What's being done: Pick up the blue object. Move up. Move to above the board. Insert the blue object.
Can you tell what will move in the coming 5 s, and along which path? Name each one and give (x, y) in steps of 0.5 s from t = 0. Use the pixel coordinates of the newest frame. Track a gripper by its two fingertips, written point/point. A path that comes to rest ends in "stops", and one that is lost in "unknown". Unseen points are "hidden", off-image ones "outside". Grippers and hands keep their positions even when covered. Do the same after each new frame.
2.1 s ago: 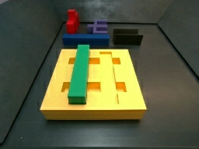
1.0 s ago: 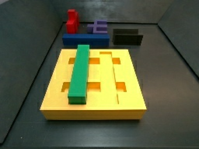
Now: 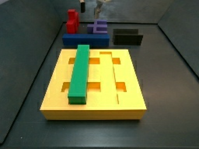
robot gripper: (83, 12)/(96, 19) (83, 12)/(95, 19) (84, 12)/(95, 20) (85, 12)/(94, 19) (86, 11)/(92, 20) (89, 13)/(92, 22) (90, 18)/(91, 27) (90, 22)/(90, 30) (86, 32)/(86, 41) (86, 35)/(85, 42) (85, 37)/(84, 42)

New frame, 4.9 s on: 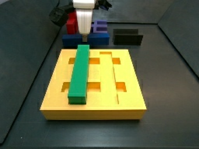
long blue block: (86, 40) (84, 41) (86, 40) (85, 32) (85, 29) hidden hidden hidden hidden hidden hidden
robot gripper: (85, 37)/(85, 42) (83, 38)/(83, 43) (85, 36)/(85, 42) (84, 29)/(84, 34) (85, 26)/(84, 31) outside outside outside outside outside outside

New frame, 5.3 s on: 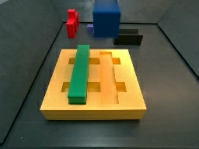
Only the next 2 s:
long blue block: (106, 11) (108, 33) (109, 55) (108, 67) (108, 72)
robot gripper: (95, 6)/(118, 6) (97, 31)/(118, 30) (100, 55)/(118, 55) (99, 67)/(115, 66) (99, 70)/(115, 70)

